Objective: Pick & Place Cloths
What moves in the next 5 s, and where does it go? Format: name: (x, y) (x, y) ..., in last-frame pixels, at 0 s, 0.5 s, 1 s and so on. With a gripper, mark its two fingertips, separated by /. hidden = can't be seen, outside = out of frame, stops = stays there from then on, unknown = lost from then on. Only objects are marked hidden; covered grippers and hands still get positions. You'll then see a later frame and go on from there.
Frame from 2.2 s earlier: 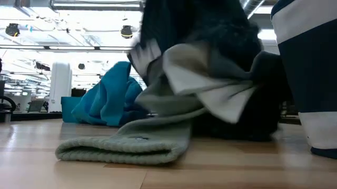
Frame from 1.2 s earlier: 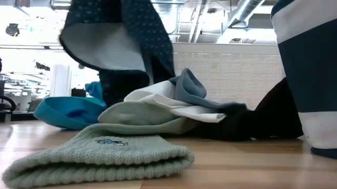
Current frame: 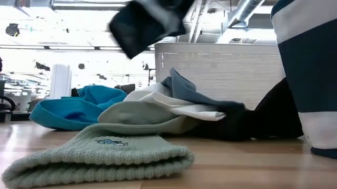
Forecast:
navy dotted cloth: (150, 15) (213, 23) (203, 47) hidden hidden hidden hidden hidden hidden hidden hidden
blue-gray sock: (196, 95) (196, 95) (196, 95) (196, 95) (196, 95) (196, 95) (196, 95) (196, 95) (196, 96) (195, 94) (156, 45)
left gripper: outside outside (193, 24)/(195, 20) (186, 48)/(190, 43) (180, 44)/(186, 35) (160, 24)/(163, 16) (155, 33)/(157, 28) (187, 65)/(188, 55) (185, 83)/(190, 78) (186, 77)/(190, 75) outside
right gripper: outside outside (212, 33)/(218, 33) (211, 55)/(217, 55) (213, 49)/(220, 47) outside outside outside outside outside outside

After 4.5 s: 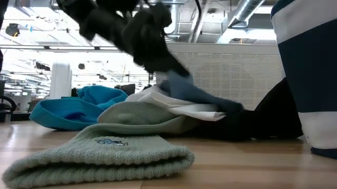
blue-gray sock: (195, 94) (156, 45) (124, 33) (104, 77) hidden hidden hidden hidden hidden hidden hidden
left gripper: (186, 77)/(190, 75) outside outside (102, 71)/(105, 69) (101, 89)/(105, 87) (112, 78)/(117, 72) (124, 67)/(128, 56) (136, 57)/(138, 44) (143, 69)/(146, 57) (150, 85)/(153, 76) (156, 101)/(161, 96)

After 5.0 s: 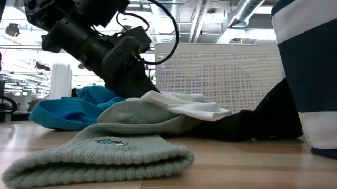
white cloth: (178, 106) (172, 51) (167, 6) (158, 3) (148, 4) (160, 4) hidden hidden hidden hidden hidden
left gripper: (156, 101)/(161, 96) outside outside outside outside outside outside (201, 38)/(201, 25) (216, 61)/(216, 49) (219, 77)/(221, 67) (220, 100)/(225, 93)

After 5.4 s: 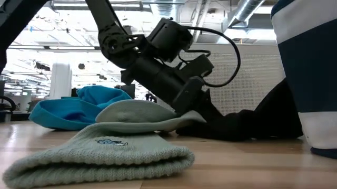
black sock: (252, 120) (241, 117) (203, 45) (143, 32) (107, 53) (113, 67) (123, 79) (119, 92) (111, 94) (111, 98) (111, 98)
left gripper: (221, 126)/(226, 121) (215, 111)/(219, 107) outside outside (113, 26)/(117, 24) (123, 52)/(127, 49) (125, 58)/(129, 56) (120, 93)/(124, 90) (96, 101)/(103, 99) (92, 108)/(103, 106) (95, 89)/(110, 84)

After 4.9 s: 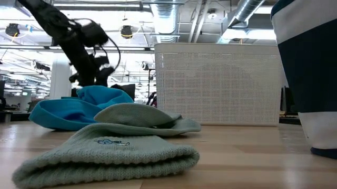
sage green sock: (114, 145) (114, 145) (114, 145) (114, 145) (114, 145) (131, 126) (141, 107) (124, 92) (107, 77) (98, 77) hidden
left gripper: (90, 98)/(107, 95) (115, 52)/(121, 41) (122, 24)/(125, 20) (135, 77)/(139, 73) (134, 114)/(144, 108) (144, 77)/(151, 71) (147, 47)/(152, 43) (126, 47)/(130, 44) (104, 48)/(108, 45) (94, 57)/(98, 54) (98, 81)/(102, 78)

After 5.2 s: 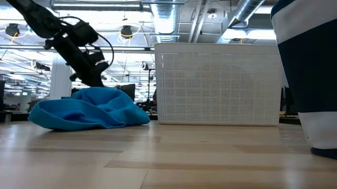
turquoise cloth: (88, 110) (88, 110) (88, 110) (88, 110) (88, 111) (90, 113) (95, 113) (115, 68) (136, 22) (140, 17) (143, 13)
left gripper: (101, 92)/(105, 89) (104, 90)/(111, 86) (108, 88)/(117, 83) (110, 69)/(116, 62) (109, 74)/(113, 71) (97, 110)/(105, 106) (97, 112)/(103, 110) (108, 59)/(113, 56) (119, 6)/(124, 3) (121, 4)/(126, 1) (122, 2)/(127, 0)

